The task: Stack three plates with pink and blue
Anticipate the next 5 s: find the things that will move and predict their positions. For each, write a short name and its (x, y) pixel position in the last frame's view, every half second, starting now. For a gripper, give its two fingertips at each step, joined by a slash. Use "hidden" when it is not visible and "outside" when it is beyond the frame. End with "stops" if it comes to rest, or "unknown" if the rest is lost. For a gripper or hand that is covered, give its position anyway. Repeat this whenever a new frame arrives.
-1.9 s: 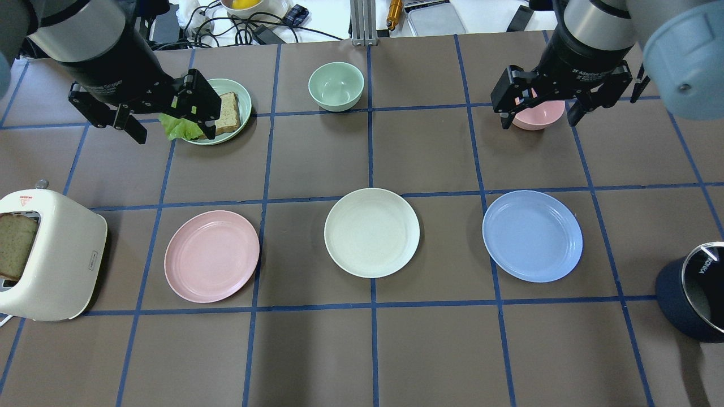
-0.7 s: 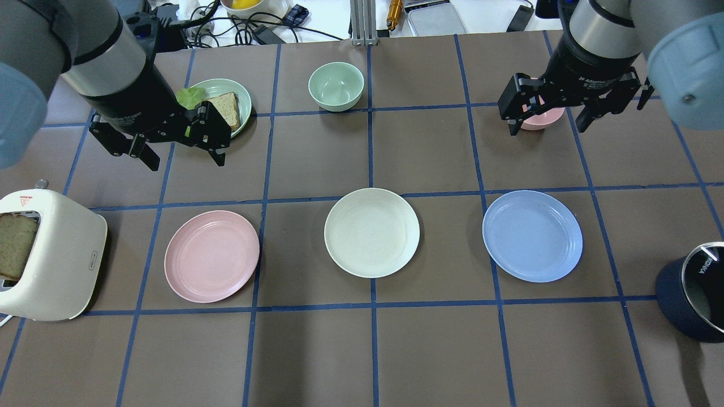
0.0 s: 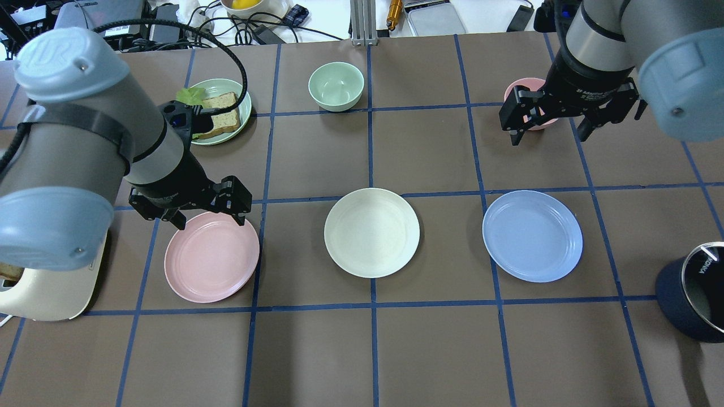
robot's left gripper: (185, 223)/(240, 218) (204, 239)/(253, 235) (217, 255)/(258, 251) (230, 256)/(263, 254) (237, 257)/(269, 256) (241, 255)/(272, 256) (243, 259)/(270, 260) (247, 262)/(270, 263) (250, 264)/(269, 265) (249, 265)/(253, 266) (249, 262)/(252, 262)
robot's right gripper: (516, 139)/(577, 137) (523, 149)/(581, 147) (546, 185)/(598, 185) (580, 213)/(629, 215) (577, 220)/(622, 223) (565, 223)/(608, 227) (563, 229)/(602, 233) (560, 235)/(596, 238) (570, 239)/(582, 240) (575, 240)/(579, 240) (585, 229)/(588, 230)

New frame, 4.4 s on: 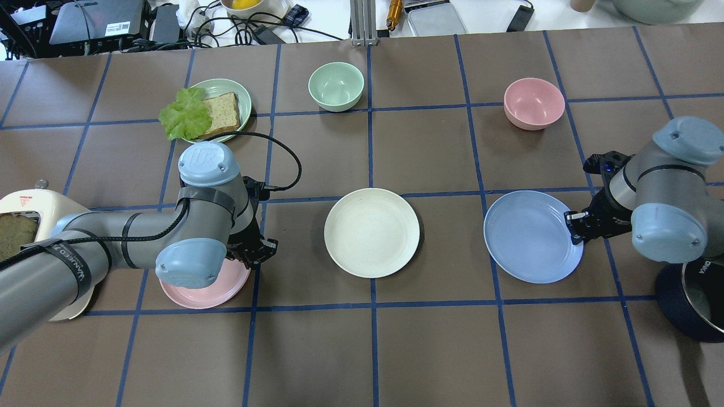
pink plate: (205, 262) (206, 252) (207, 241) (208, 233) (238, 215) (272, 202) (313, 201) (339, 201) (358, 209) (367, 219) (370, 222)
blue plate: (533, 236) (538, 228) (543, 220) (547, 214) (553, 204) (558, 196) stops
robot's left gripper: (249, 265)/(254, 266) (249, 263)/(252, 263) (248, 246)/(250, 247) (259, 228)/(261, 229) (282, 209)/(284, 210) (318, 201)/(320, 201) (357, 199)/(359, 199) (391, 192)/(393, 192) (401, 204)/(403, 204) (413, 211)/(414, 211) (412, 212)/(414, 212)
robot's right gripper: (575, 240)/(579, 240) (583, 232)/(586, 232) (594, 215)/(596, 215) (599, 207)/(602, 207) (604, 199)/(607, 199) (610, 191)/(613, 191) (611, 190)/(613, 190) (612, 188)/(614, 188) (614, 190)/(617, 190) stops

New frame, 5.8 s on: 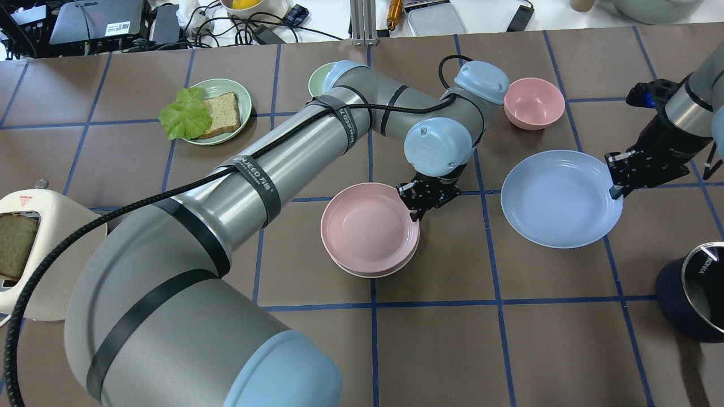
blue plate: (562, 199) (562, 198) (562, 198) (557, 198) (536, 203) (483, 208) (427, 216) (402, 220) (389, 223) (379, 227) (372, 230)
robot's left gripper: (412, 217)/(414, 217) (412, 219)/(413, 219) (399, 217)/(423, 215) (386, 188)/(427, 184) (343, 135)/(393, 131) (285, 120)/(339, 121) (222, 140)/(279, 138) (188, 171)/(247, 166) (165, 156)/(223, 150) (164, 136)/(223, 129) (168, 136)/(227, 128)
robot's right gripper: (613, 195)/(616, 195) (614, 195)/(616, 195) (613, 194)/(616, 194) (610, 194)/(612, 195) (586, 199)/(589, 199) (535, 205)/(537, 205) (478, 216)/(480, 217) (449, 224)/(452, 225) (438, 225)/(440, 225) (429, 221)/(439, 224) (422, 192)/(452, 199)

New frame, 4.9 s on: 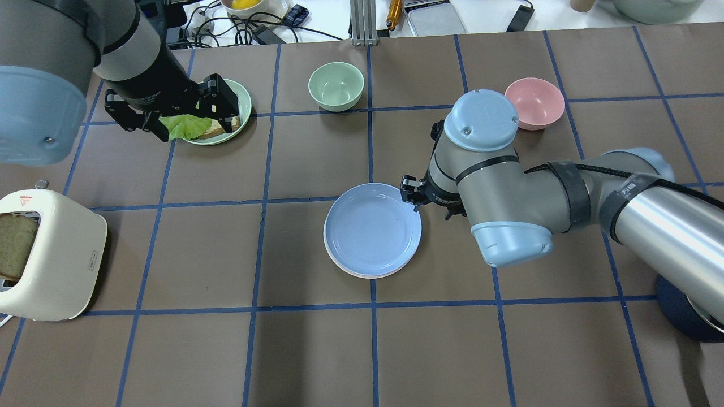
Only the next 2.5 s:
robot's right gripper: (420, 205)/(448, 212) (448, 161)/(484, 164) (489, 121)/(534, 122) (484, 99)/(543, 100) (488, 101)/(547, 100) (498, 101)/(559, 98)

